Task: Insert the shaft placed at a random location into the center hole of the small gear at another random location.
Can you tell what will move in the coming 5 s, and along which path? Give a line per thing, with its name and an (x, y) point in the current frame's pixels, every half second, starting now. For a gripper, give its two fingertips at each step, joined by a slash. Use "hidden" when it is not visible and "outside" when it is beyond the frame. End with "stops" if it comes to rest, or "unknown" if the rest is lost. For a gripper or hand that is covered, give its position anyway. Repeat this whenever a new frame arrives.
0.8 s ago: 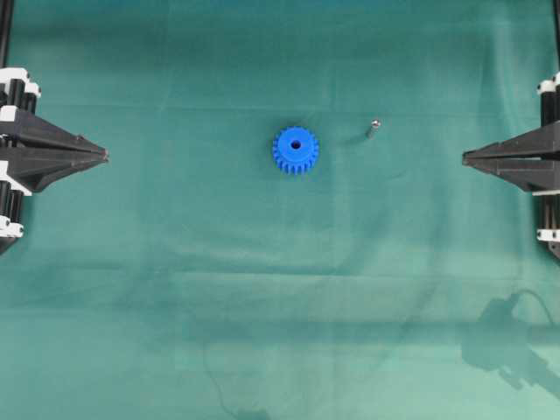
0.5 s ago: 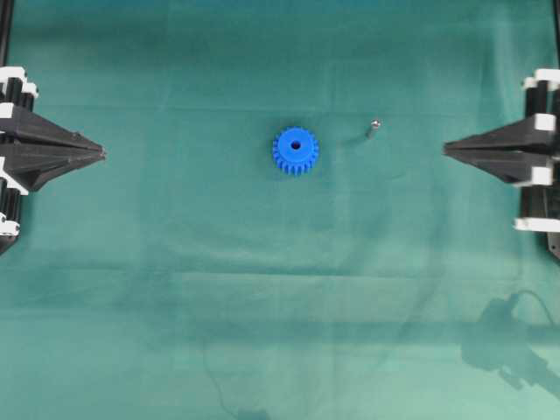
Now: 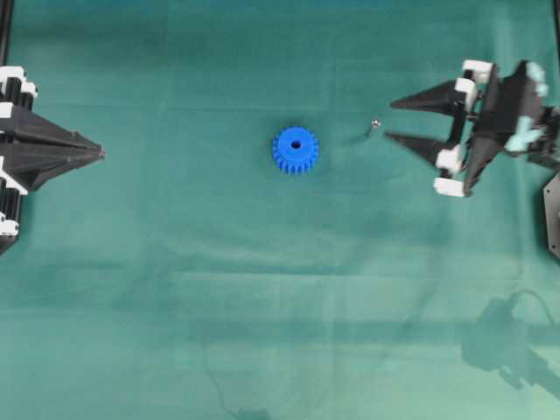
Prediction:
small metal shaft: (373, 129) (373, 129) (373, 129) (373, 126) (375, 118) (349, 122) (312, 130) (295, 136) (296, 140) (295, 143) (295, 145)
robot's right gripper: (374, 137)/(385, 95) (353, 141)/(368, 103) (356, 122)/(362, 107) (357, 121)/(362, 108) (363, 108)/(368, 95) (342, 112)/(348, 98) (287, 126)/(291, 112) (276, 129)/(280, 114) (277, 137)/(281, 123) (277, 138)/(281, 124) (274, 140)/(278, 126)

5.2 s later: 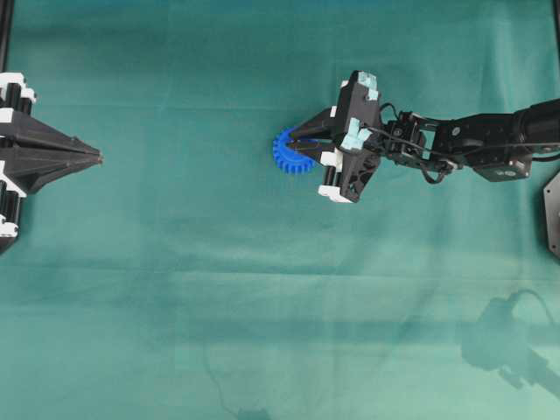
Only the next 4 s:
robot's right gripper: (274, 142)/(278, 128) (275, 142)/(279, 129) (274, 143)/(279, 129) (264, 157)/(278, 110) (265, 144)/(280, 92) (271, 143)/(285, 89) (334, 152)/(346, 98) (382, 160)/(392, 104) (384, 161)/(395, 105)

